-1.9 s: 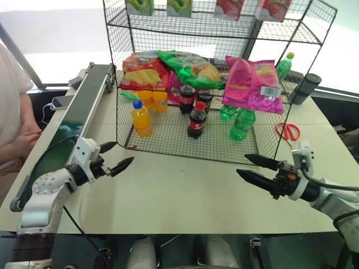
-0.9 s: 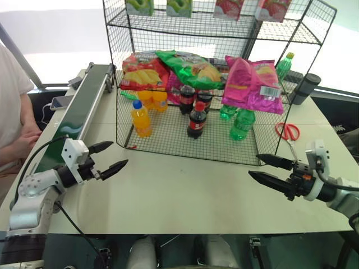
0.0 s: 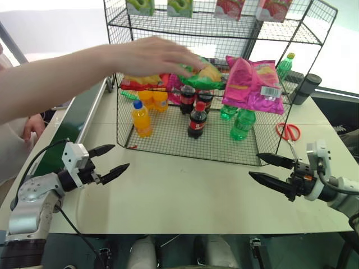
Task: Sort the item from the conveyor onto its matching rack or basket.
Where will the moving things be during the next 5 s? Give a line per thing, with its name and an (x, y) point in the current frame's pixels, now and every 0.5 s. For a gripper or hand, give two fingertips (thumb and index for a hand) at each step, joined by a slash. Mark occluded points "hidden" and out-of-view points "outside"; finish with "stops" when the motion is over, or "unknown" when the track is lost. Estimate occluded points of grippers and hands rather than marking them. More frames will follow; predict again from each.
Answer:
pink chip bag: (254, 85) (252, 86) (219, 166) (211, 186) (196, 149) (93, 86) (93, 59) (92, 78) (86, 88) (73, 102) (65, 118)
left gripper: (116, 146)/(130, 163) (117, 147)/(131, 164) (117, 146)/(132, 164) (118, 146)/(132, 164) (118, 146)/(133, 164) (118, 145)/(133, 163) (117, 145)/(132, 163) (117, 146)/(132, 164) (116, 149)/(131, 167) (110, 149)/(126, 165) (50, 158)/(73, 179)
right gripper: (256, 155)/(248, 172) (255, 154)/(247, 173) (252, 154)/(245, 172) (251, 154)/(244, 172) (250, 153)/(243, 172) (247, 152)/(241, 171) (244, 154)/(238, 174) (240, 157)/(235, 179) (239, 156)/(234, 179) (236, 154)/(231, 177) (209, 162)/(207, 186)
human hand on the left: (192, 75)/(206, 66) (231, 76)/(243, 74) (220, 117)/(235, 108) (213, 161)/(231, 162) (197, 128)/(218, 126) (80, 72)/(88, 61) (74, 62)/(79, 63) (54, 81)/(60, 73) (74, 92)/(82, 90) outside (24, 138)/(30, 142)
human hand on the right: (45, 128)/(40, 138) outside (41, 132)/(36, 144) outside outside (38, 138)/(27, 158) (38, 138)/(28, 158) (38, 138)/(27, 159) (38, 137)/(27, 158) (37, 138)/(25, 158) (35, 134)/(27, 146)

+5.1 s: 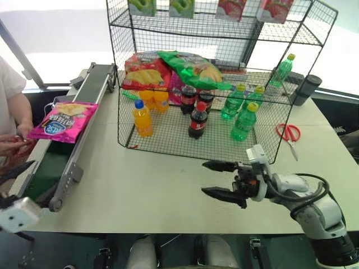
pink chip bag: (63, 122) (52, 142) (39, 166) (37, 162) (76, 146) (121, 169) (142, 176) (144, 172) (147, 170) (152, 169) (156, 170)
left gripper: (35, 161)/(59, 182) (22, 172)/(42, 194) (31, 163)/(44, 185) (39, 168)/(40, 172) (68, 136)/(67, 141) (107, 150)/(106, 154) (127, 154)/(126, 158) (131, 151)/(130, 155) (135, 149)/(134, 154) (139, 149)/(138, 153) (141, 149)/(139, 154)
right gripper: (202, 164)/(201, 189) (203, 158)/(202, 186) (206, 159)/(203, 187) (211, 157)/(207, 184) (212, 157)/(208, 183) (206, 163)/(207, 183) (199, 163)/(201, 181) (195, 165)/(196, 183) (190, 167)/(189, 186) (187, 170)/(184, 188) (184, 177)/(182, 184)
human hand on the left: (24, 138)/(30, 142) (27, 138)/(27, 145) (26, 141)/(25, 148) (18, 154)/(20, 159) outside (25, 155)/(27, 161) (29, 145)/(30, 151) (32, 144)/(32, 149) (34, 142)/(34, 149) stops
human hand on the right: (35, 133)/(28, 143) (35, 132)/(29, 142) (39, 134)/(28, 141) (41, 132)/(31, 141) (34, 133)/(27, 141) (39, 133)/(29, 142) stops

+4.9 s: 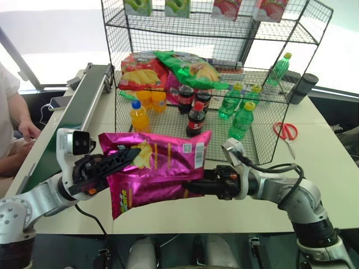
pink chip bag: (155, 170) (157, 169) (168, 168) (189, 152) (219, 117) (251, 87) (259, 78) (257, 88) (259, 80) (257, 80) (254, 87)
left gripper: (141, 149)/(139, 154) (141, 147)/(140, 154) (132, 147)/(135, 159) (130, 143)/(137, 157) (134, 144)/(142, 162) (137, 145)/(146, 165) (137, 142)/(147, 162) (136, 143)/(147, 163) (137, 144)/(148, 164) (138, 145)/(150, 165) (139, 146)/(150, 166)
right gripper: (185, 176)/(182, 184) (183, 179)/(181, 183) (191, 180)/(190, 183) (207, 170)/(205, 172) (227, 143)/(225, 145) (249, 114)/(246, 116) (252, 104)/(250, 106) (250, 111)/(247, 113) (252, 101)/(250, 102) (250, 100)/(247, 102) (248, 108)/(245, 110)
human hand on the left: (34, 141)/(34, 147) (34, 141)/(34, 147) (34, 141)/(34, 147) (34, 141)/(34, 147) (33, 141)/(33, 147) (33, 142)/(33, 148) (34, 141)/(34, 147) (33, 141)/(33, 147) (21, 143)/(25, 149) (12, 134)/(16, 143) (18, 127)/(23, 140)

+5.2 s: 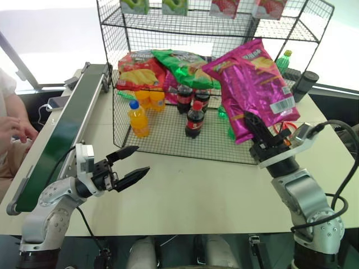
pink chip bag: (253, 90) (273, 84) (289, 76) (271, 91) (270, 84) (264, 77) (257, 70) (254, 69) (253, 70) (249, 70) (251, 67)
left gripper: (139, 147)/(150, 167) (140, 144)/(151, 165) (141, 145)/(151, 165) (142, 145)/(153, 165) (145, 146)/(155, 166) (148, 139)/(159, 160) (151, 134)/(163, 156) (152, 136)/(164, 158) (151, 138)/(164, 158) (151, 139)/(163, 160) (151, 141)/(163, 161)
right gripper: (247, 111)/(245, 113) (266, 113)/(263, 115) (292, 105)/(288, 107) (297, 100)/(294, 104) (291, 87)/(289, 92) (282, 79)/(280, 84) (275, 71)/(269, 80) (278, 63)/(254, 92) (267, 68)/(248, 90) (256, 79)/(254, 82) (257, 72)/(252, 81)
human hand on the left: (20, 124)/(26, 140) (27, 120)/(33, 128) (26, 116)/(32, 121) (25, 118)/(31, 122) stops
human hand on the right: (39, 134)/(34, 141) (37, 136)/(27, 155) stops

